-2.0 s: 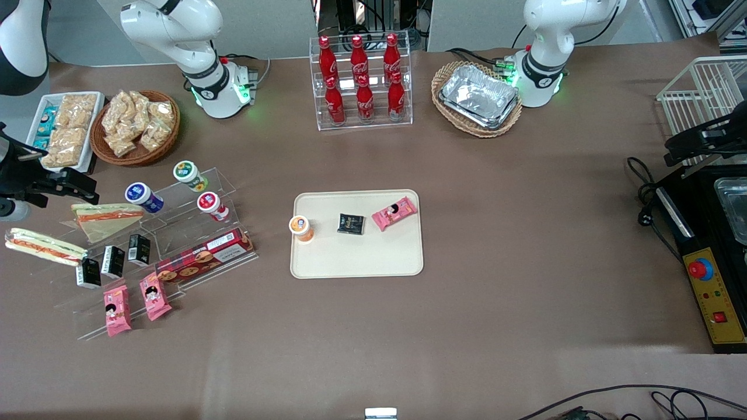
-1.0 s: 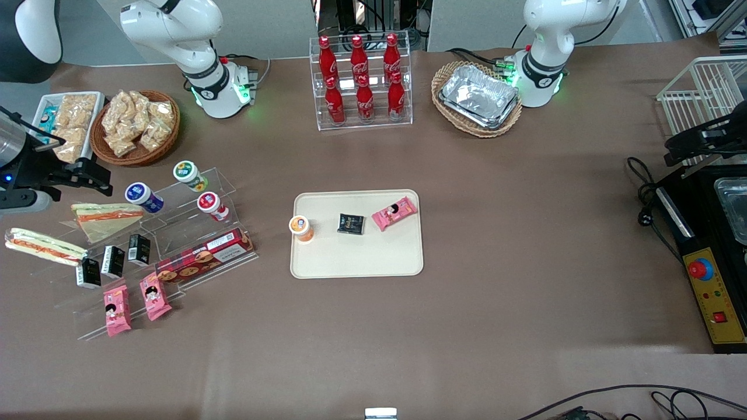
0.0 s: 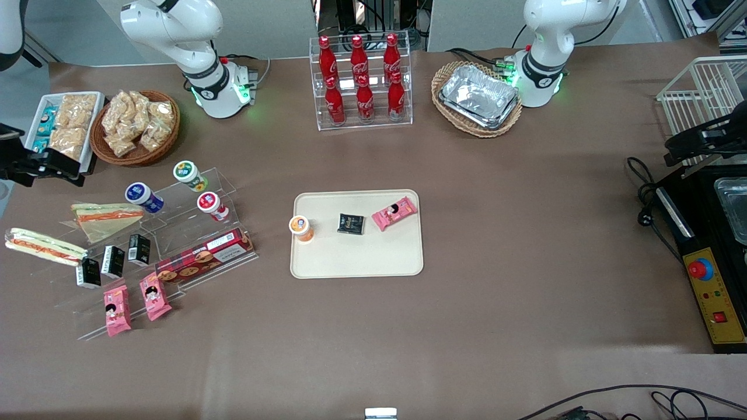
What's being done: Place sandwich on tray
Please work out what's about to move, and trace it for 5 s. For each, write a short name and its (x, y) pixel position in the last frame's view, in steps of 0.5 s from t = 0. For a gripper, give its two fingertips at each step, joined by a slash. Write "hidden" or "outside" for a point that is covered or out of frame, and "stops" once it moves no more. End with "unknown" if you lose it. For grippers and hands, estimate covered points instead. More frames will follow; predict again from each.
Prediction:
gripper: (35, 182)/(81, 182) (30, 182)/(73, 188) (22, 191)/(65, 197) outside/(35, 209) outside/(9, 224) (1, 202)/outside (16, 216)/(2, 253) (30, 222)/(15, 257) (44, 233)/(28, 265) (43, 242)/(35, 259) (30, 251)/(26, 259)

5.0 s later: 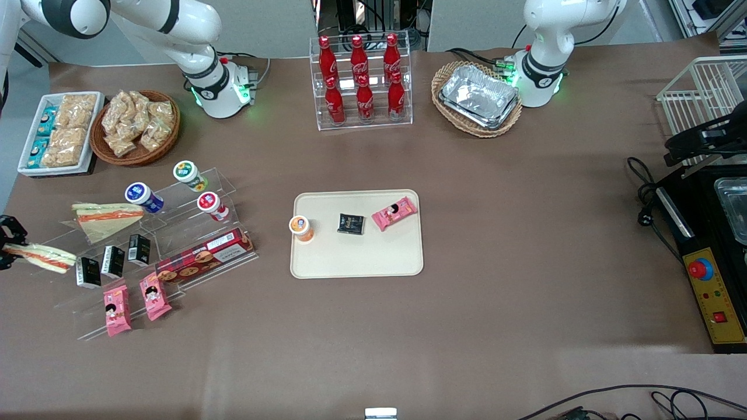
wrapped triangular sandwich: (40, 258) (12, 249) (68, 242) (124, 236) (187, 223) (254, 217) (320, 220) (345, 232) (354, 244) (355, 250) (354, 254)
gripper: (33, 250)/(29, 258) outside (63, 250)/(62, 258) (121, 236)/(123, 243) (178, 222)/(182, 227) (248, 209)/(253, 214) (313, 215)/(317, 220) (345, 228)/(348, 234) (351, 243)/(353, 248) (351, 246)/(353, 252) (351, 250)/(353, 256)

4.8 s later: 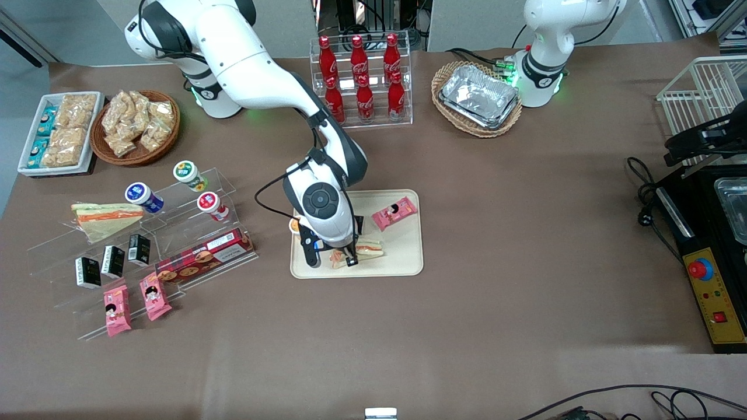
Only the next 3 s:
gripper: (352, 249)/(354, 254) (348, 249)/(351, 261) (336, 252)/(342, 283) (329, 231)/(337, 264) (268, 214)/(286, 247) (180, 195)/(211, 219) (109, 175)/(146, 189)

